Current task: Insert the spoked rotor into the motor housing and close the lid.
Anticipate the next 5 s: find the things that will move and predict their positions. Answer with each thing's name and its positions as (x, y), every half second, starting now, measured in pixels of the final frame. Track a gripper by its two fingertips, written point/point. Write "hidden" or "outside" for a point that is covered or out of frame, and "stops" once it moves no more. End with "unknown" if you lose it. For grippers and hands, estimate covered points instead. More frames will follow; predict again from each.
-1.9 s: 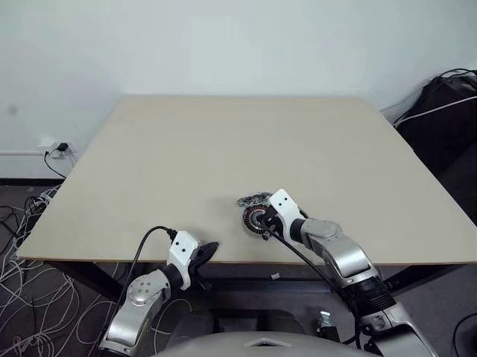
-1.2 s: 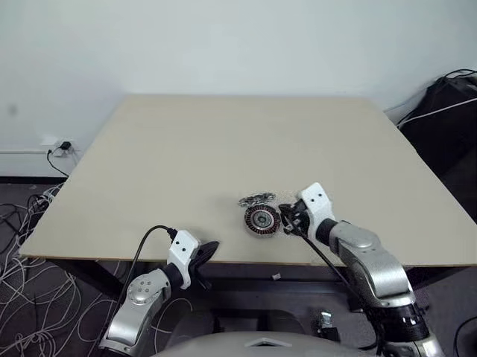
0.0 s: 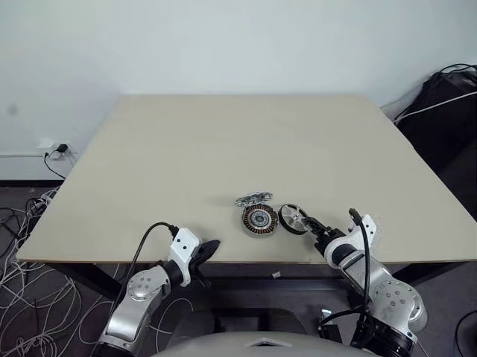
spoked rotor: (294, 219) (292, 218) (290, 216) (288, 214) (279, 217) (271, 220) (264, 223) (259, 217) (256, 214) (258, 215) (259, 217)
right gripper: (301, 220)/(305, 217) (293, 221)/(297, 218) (290, 220)/(294, 217) (292, 221)/(295, 218) (284, 225)/(287, 222) (277, 229)/(279, 226) (270, 232)/(272, 229) (265, 225)/(267, 222) (263, 221)/(265, 218) stops

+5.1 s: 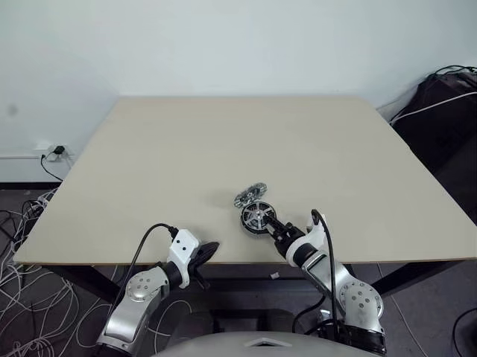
gray metal motor lid: (250, 196) (247, 205) stops
right gripper: (263, 218)/(266, 215) (266, 214)/(269, 210) (274, 203)/(276, 199) (281, 203)/(284, 200) (270, 214)/(273, 211) (256, 219)/(259, 216) (250, 221)/(252, 218) (259, 218)/(262, 215) (263, 219)/(266, 216) (259, 221)/(262, 218) (257, 221)/(260, 218)

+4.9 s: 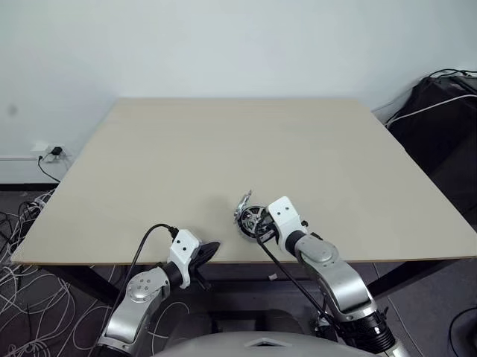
gray metal motor lid: (243, 206) (243, 206) (244, 207) (245, 207) (248, 207) (249, 207) (249, 208) (251, 208) stops
right gripper: (258, 221)/(261, 218) (255, 220)/(258, 217) (259, 216)/(262, 213) (263, 219)/(266, 216) (252, 223)/(255, 220) (250, 220)/(253, 217) (258, 218)/(260, 215) (263, 219)/(266, 216) (268, 231)/(272, 226) (269, 242)/(273, 232) (268, 251)/(274, 234)

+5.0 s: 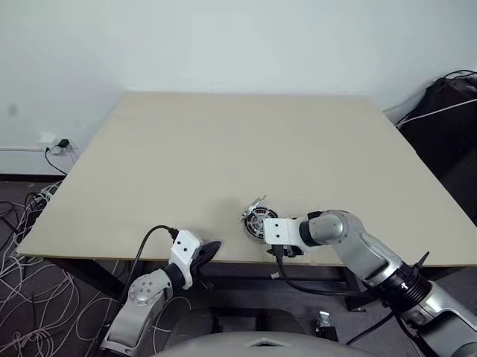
gray metal motor lid: (253, 208) (254, 201) (257, 197) (261, 195) (266, 192) (262, 199) (262, 200) (265, 200) stops
right gripper: (268, 251)/(274, 234) (261, 238)/(270, 219) (255, 229)/(266, 207) (252, 226)/(261, 202) (248, 222)/(257, 196) (229, 223)/(242, 198) (233, 231)/(246, 205) (259, 240)/(263, 212) (276, 242)/(266, 221) (280, 242)/(270, 224) (281, 242)/(273, 227)

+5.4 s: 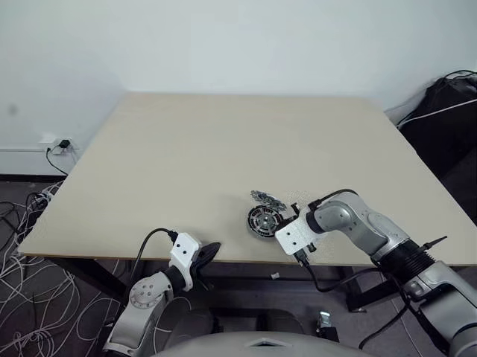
gray metal motor lid: (268, 201) (279, 205) (281, 206) (289, 207) (274, 201) (268, 199) (267, 199) (265, 199) (264, 202) (255, 213) (256, 215)
right gripper: (282, 242)/(276, 228) (278, 240)/(283, 222) (262, 237)/(274, 216) (264, 234)/(275, 215) (251, 232)/(259, 216) (238, 226)/(245, 213) (255, 209)/(258, 203) (280, 209)/(283, 204) (262, 206)/(265, 203) (253, 212)/(255, 209) (251, 216)/(255, 210)

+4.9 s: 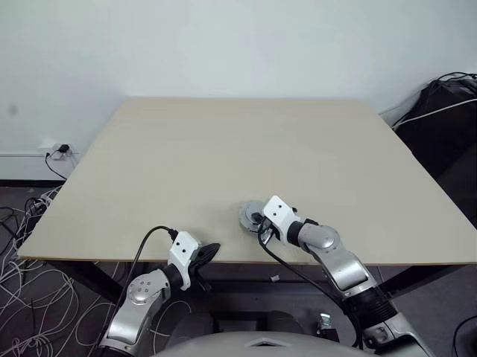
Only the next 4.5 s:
right gripper: (252, 216)/(255, 213) (248, 213)/(257, 196) (247, 220)/(256, 194) (247, 223)/(255, 199) (249, 223)/(257, 201) stops

